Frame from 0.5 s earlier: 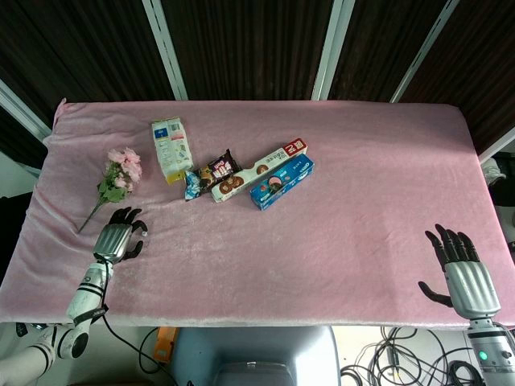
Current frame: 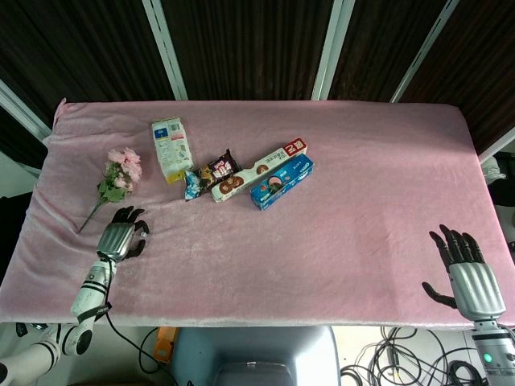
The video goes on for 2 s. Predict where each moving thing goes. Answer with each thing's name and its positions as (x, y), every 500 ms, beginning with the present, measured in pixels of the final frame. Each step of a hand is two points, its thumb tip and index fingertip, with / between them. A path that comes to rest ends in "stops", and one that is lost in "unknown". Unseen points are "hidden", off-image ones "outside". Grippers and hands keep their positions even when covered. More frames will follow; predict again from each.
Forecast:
left robot hand: (143, 240)/(143, 236) (141, 238)/(141, 236) (139, 236)/(138, 235) (152, 240)/(153, 238) (158, 253)/(165, 216)

